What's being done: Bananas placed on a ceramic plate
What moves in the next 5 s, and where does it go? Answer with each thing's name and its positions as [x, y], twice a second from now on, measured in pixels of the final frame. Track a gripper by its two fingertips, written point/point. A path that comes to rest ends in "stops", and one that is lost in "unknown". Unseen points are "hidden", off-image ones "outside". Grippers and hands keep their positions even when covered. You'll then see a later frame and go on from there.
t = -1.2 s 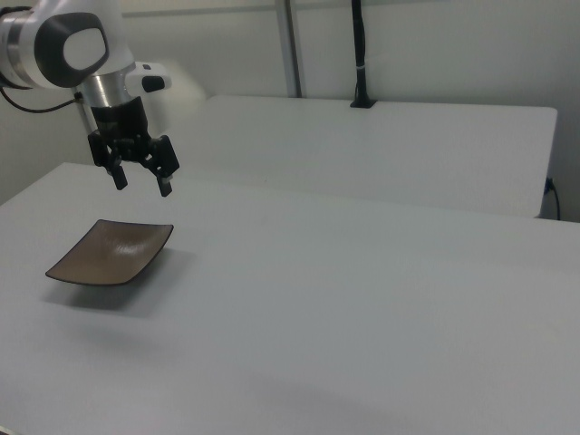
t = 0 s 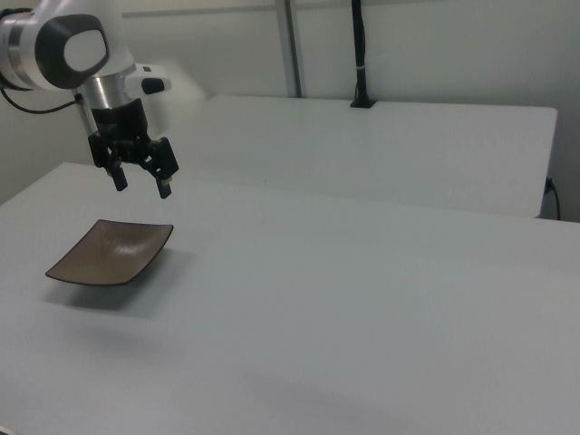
gripper: [165, 197]/[125, 190] [163, 198]/[123, 191] [112, 200]/[72, 190] [46, 202]/[5, 190] outside outside outside outside outside outside outside

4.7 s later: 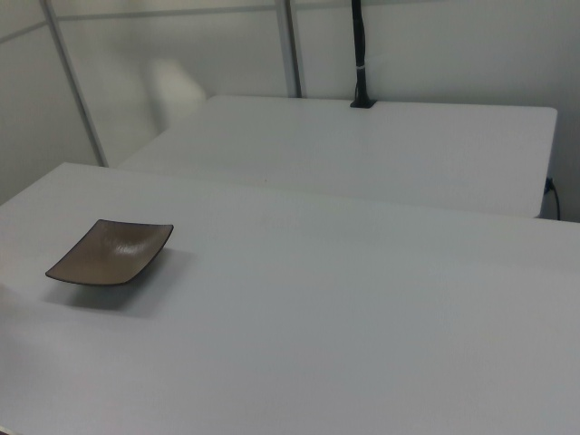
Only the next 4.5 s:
yellow banana: hidden hidden hidden [71, 228] [119, 242] [123, 248] [118, 252] [114, 255] stops
gripper: outside outside [37, 217]/[25, 218] [94, 214]/[82, 215] [115, 219]/[94, 222] [126, 221]/[91, 225] [144, 218]/[104, 222] [177, 210]/[137, 205] stops

